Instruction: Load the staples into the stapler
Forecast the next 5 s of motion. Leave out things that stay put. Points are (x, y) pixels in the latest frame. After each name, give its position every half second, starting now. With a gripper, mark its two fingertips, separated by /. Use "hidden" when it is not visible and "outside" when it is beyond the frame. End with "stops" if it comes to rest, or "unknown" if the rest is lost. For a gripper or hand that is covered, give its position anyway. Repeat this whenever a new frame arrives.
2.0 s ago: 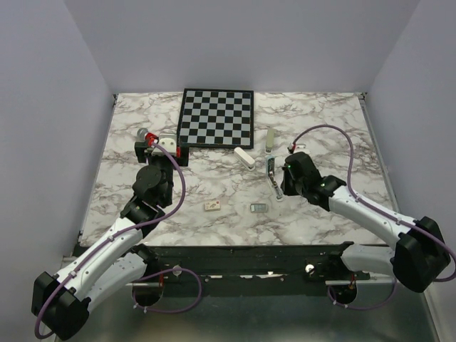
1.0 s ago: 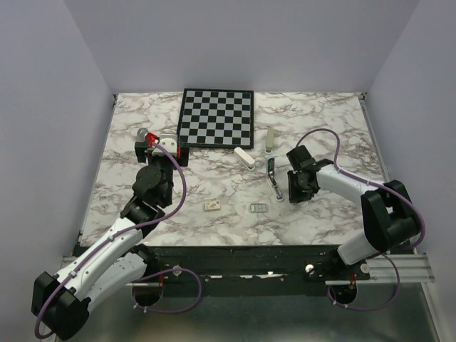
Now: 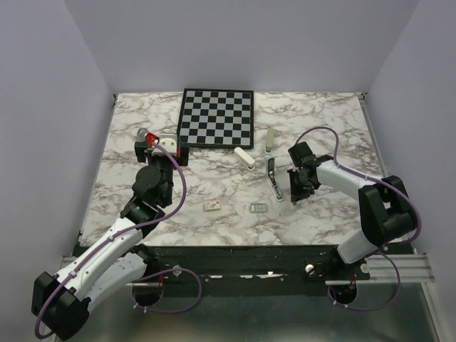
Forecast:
small staple strip: (294, 203) (291, 192) (274, 181) stops
robot's right gripper: (293, 199)/(295, 199) (287, 187)/(289, 186) (274, 179)/(275, 179) (274, 179)/(275, 178) (275, 181)/(276, 181) (276, 184)/(277, 184) stops

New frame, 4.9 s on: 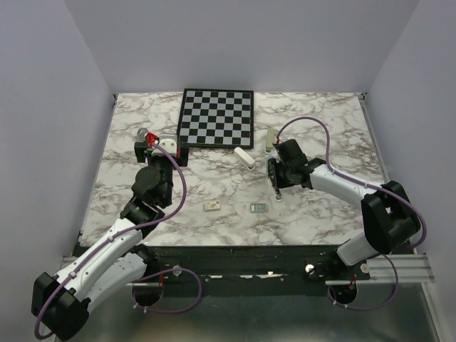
robot's left gripper: (149, 137)/(178, 139) (149, 137)/(178, 139) (149, 137)/(178, 139) (148, 137)/(177, 139) (148, 137)/(177, 139) (148, 137)/(177, 139) (148, 137)/(177, 139) (148, 137)/(177, 139) (152, 137)/(181, 139) (175, 142)/(201, 151) (194, 148)/(216, 163)
robot's right gripper: (275, 184)/(276, 184) (276, 182)/(278, 181) (276, 183)/(277, 182) (276, 183)/(277, 183) (276, 185)/(277, 185) (275, 187)/(281, 186) (276, 182)/(281, 181) (277, 188)/(283, 188) (275, 187)/(286, 187) (274, 194)/(284, 192) (275, 193)/(282, 192)

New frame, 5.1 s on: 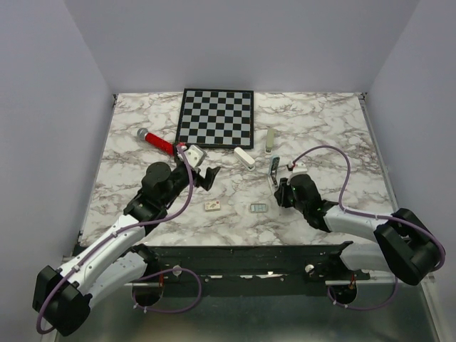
light blue stapler: (274, 177) (272, 175) (265, 179) (258, 183) (254, 185) (253, 186) (252, 187) (240, 182) (240, 180) (241, 180) (241, 186)
robot's left gripper: (199, 150)/(220, 166) (222, 161)/(233, 185) (232, 158)/(237, 185) (245, 158)/(244, 184) (255, 175)/(251, 196) (258, 182)/(254, 198) (255, 184)/(253, 192) (245, 178)/(244, 186) (241, 177)/(243, 184) (244, 175)/(248, 181) (242, 185)/(246, 191)
robot's right gripper: (276, 193)/(280, 192) (276, 189)/(279, 188) (267, 184)/(269, 182) (263, 192)/(264, 189) (259, 193)/(260, 190) (257, 193)/(258, 190) (255, 194)/(256, 191) (252, 191)/(255, 183) (258, 189)/(264, 183) (261, 195)/(267, 189) (261, 197)/(268, 192)

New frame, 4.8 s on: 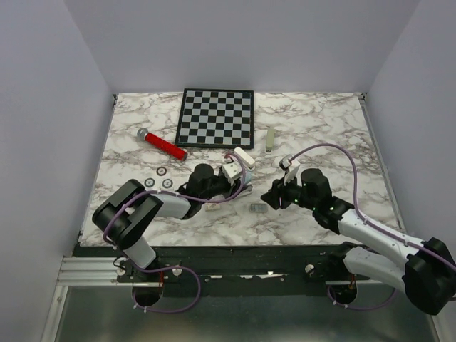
light blue stapler: (242, 184) (240, 188) (239, 190) (239, 190) (239, 190) (239, 190) (239, 190) (239, 190) (239, 190) (235, 181) (231, 169)
robot's left gripper: (244, 180)/(248, 186) (241, 185)/(245, 193) (240, 176)/(249, 191) (244, 180)/(249, 190) (245, 186)/(248, 191) (246, 186)/(249, 192) (241, 172)/(251, 188) (184, 149)/(207, 159) (149, 162)/(176, 165) (145, 160)/(173, 163) (144, 160)/(171, 162)
robot's right gripper: (261, 197)/(268, 191) (261, 197)/(268, 192) (262, 195)/(269, 190) (264, 196)/(271, 191) (264, 196)/(271, 192) (264, 196)/(271, 192) (262, 196)/(271, 190) (246, 187)/(254, 171) (242, 196)/(245, 179) (243, 186)/(245, 180) (236, 171)/(241, 167)

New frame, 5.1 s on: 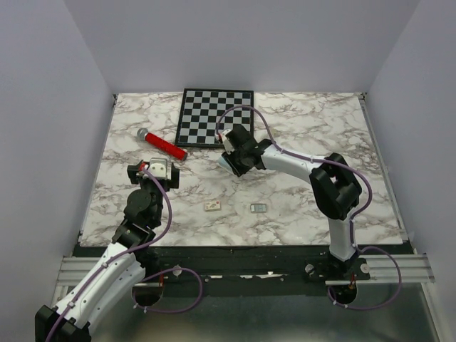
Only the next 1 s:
robot's left gripper: (144, 160)/(171, 162) (142, 156)/(170, 155) (118, 166)/(146, 157)
robot's right gripper: (235, 172)/(241, 168) (248, 154)/(267, 148) (342, 147)/(369, 155)

